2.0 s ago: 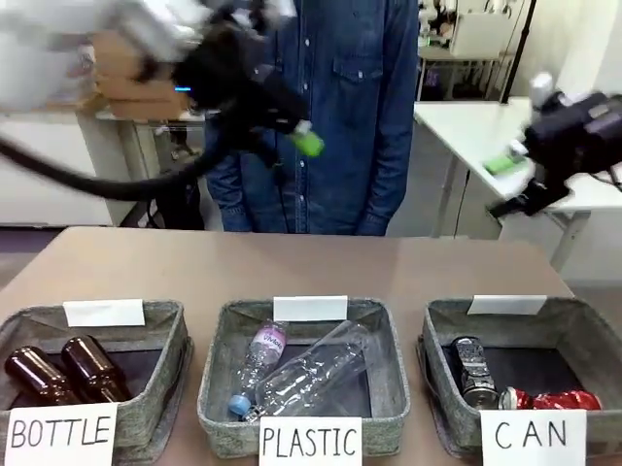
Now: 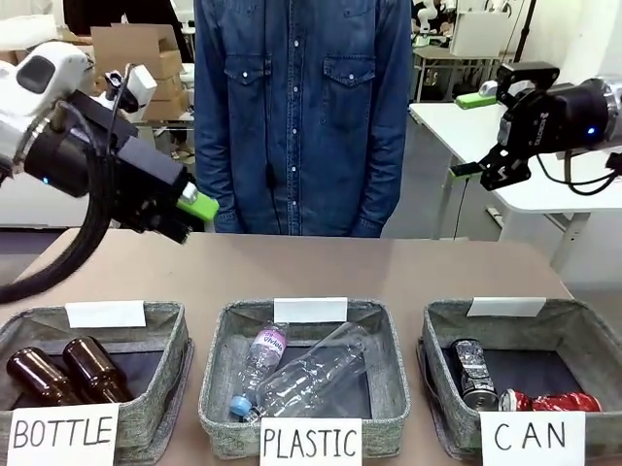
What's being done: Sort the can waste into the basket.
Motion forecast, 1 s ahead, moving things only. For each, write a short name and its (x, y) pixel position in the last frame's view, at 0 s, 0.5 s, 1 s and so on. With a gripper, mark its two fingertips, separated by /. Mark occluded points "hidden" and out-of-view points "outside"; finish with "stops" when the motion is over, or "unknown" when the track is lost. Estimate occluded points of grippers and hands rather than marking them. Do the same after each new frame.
robot's left gripper: (215, 213)/(193, 233) (172, 175)/(146, 212) (114, 144)/(109, 200)

